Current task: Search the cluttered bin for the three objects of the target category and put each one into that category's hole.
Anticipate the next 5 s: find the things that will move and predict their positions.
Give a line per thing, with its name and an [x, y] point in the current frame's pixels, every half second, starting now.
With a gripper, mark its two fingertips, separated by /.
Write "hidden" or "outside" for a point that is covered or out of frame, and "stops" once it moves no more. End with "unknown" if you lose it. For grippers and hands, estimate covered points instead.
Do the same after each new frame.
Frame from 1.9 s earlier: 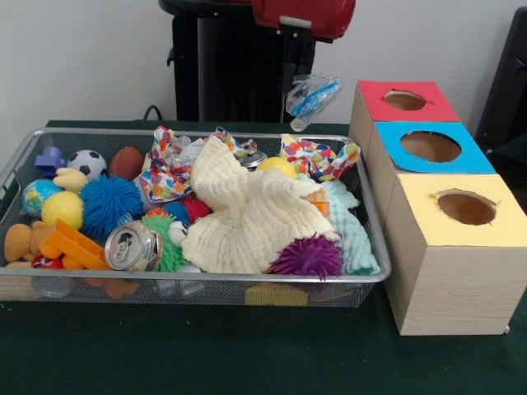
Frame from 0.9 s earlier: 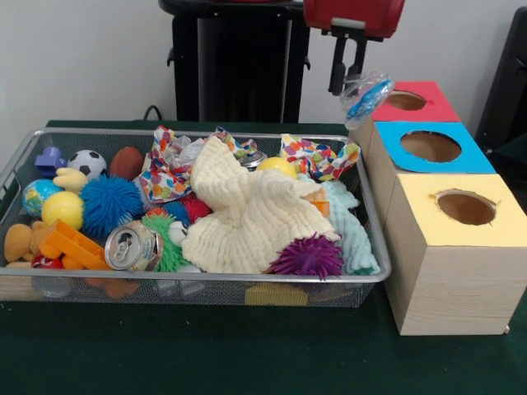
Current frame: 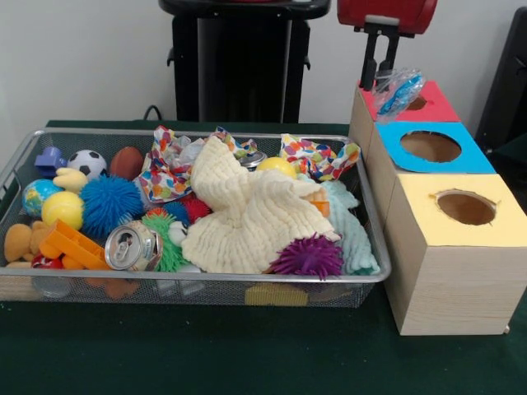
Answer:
crushed clear plastic bottle with blue label: [399, 95] [404, 97] [403, 104] [409, 115] [426, 115] [436, 112] [424, 122] [425, 131] [433, 138] [438, 142] [439, 144]
gripper: [368, 90]/[368, 90] [375, 91]/[375, 91] [374, 100]/[374, 100] [383, 112]/[383, 112] [398, 111]/[398, 111] [411, 107]/[411, 107] [400, 112]/[400, 112] [397, 130]/[397, 130] [408, 133]/[408, 133] [411, 141]/[411, 141] [433, 145]/[409, 140]

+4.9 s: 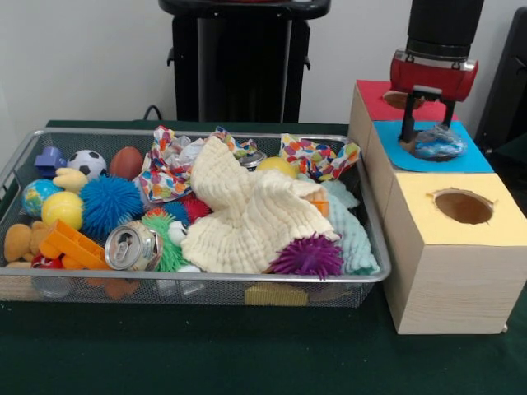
crushed clear plastic bottle with blue label: [440, 144] [439, 143] [430, 137] [403, 142] [366, 174] [352, 188] stops
gripper: [418, 145]/[410, 143] [430, 144]/[405, 139] [427, 140]/[398, 133] [401, 128]/[373, 120] [360, 127]/[333, 118] [342, 174]/[319, 168] [360, 174]/[337, 168] [362, 139]/[337, 132] [341, 141]/[317, 132] [314, 139]/[291, 128] [273, 146]/[251, 135]

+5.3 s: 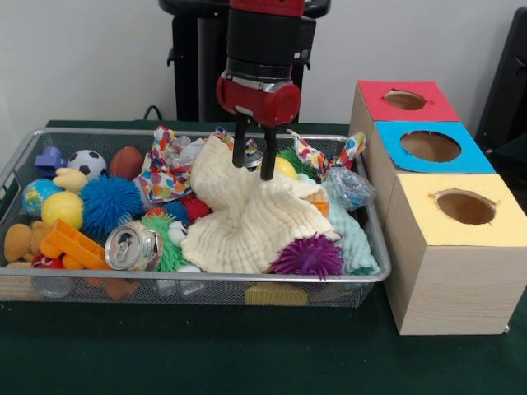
yellow ball: [277, 175] [277, 175] [277, 175] [277, 175] [277, 174] [278, 173] [274, 173] [264, 173] [277, 176] stops
gripper: [257, 176]/[236, 167] [267, 182]/[246, 175] [292, 166]/[269, 161] [303, 165]/[280, 161] [316, 184]/[295, 180] [328, 186]/[309, 183] [322, 182]/[301, 180] [299, 160]/[277, 158] [280, 157]/[259, 155] [298, 162]/[277, 162] [331, 162]/[310, 163]

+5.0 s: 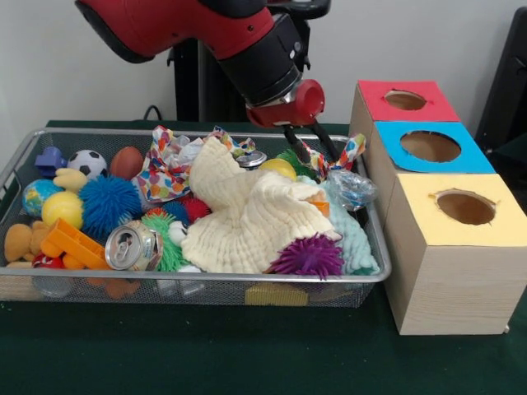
crushed clear plastic bottle with blue label: [352, 190] [353, 191] [355, 197] [358, 210] [358, 219] stops
gripper: [328, 162]/[308, 163] [347, 164]/[325, 167] [355, 180]/[332, 184] [362, 193]/[336, 198] [346, 200]/[346, 200] [343, 200]/[343, 200] [330, 197]/[330, 197] [321, 184]/[313, 184] [310, 188]/[281, 189] [307, 204]/[281, 206] [343, 216]/[320, 219]

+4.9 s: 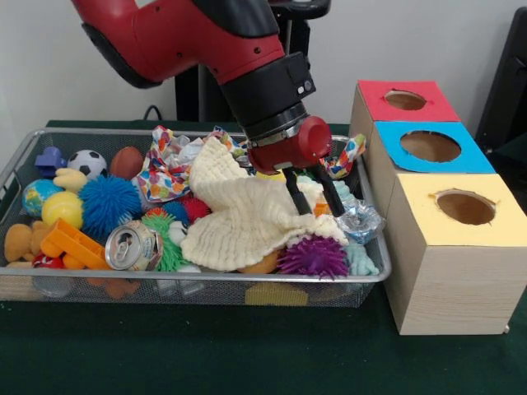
crushed clear plastic bottle with blue label: [359, 221] [362, 214] [357, 206] [358, 205] [348, 184] stops
gripper: [331, 217]/[308, 219] [371, 208]/[348, 214] [400, 203]/[376, 210] [396, 210]/[369, 216] [353, 203]/[323, 202] [309, 185]/[279, 180] [286, 193]/[256, 186] [300, 191]/[272, 182] [279, 179]/[260, 160] [203, 189]/[194, 168] [171, 208]/[172, 187]

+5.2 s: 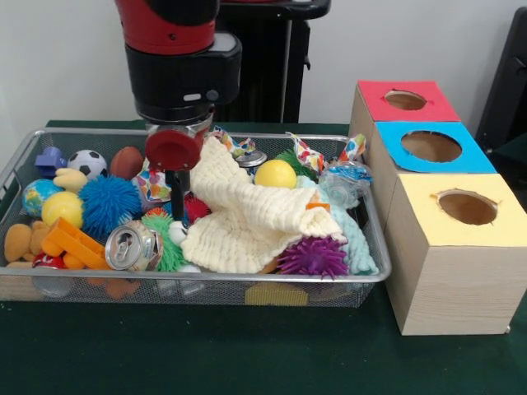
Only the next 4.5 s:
gripper: [177, 210]/[180, 189] [205, 206]/[208, 185] [189, 203]/[194, 182] [177, 203]/[183, 182] [182, 207]/[188, 186] [199, 198]/[204, 178] [243, 184]/[245, 164] [310, 166]/[306, 147] [324, 161]/[320, 142] [343, 160]/[341, 140]

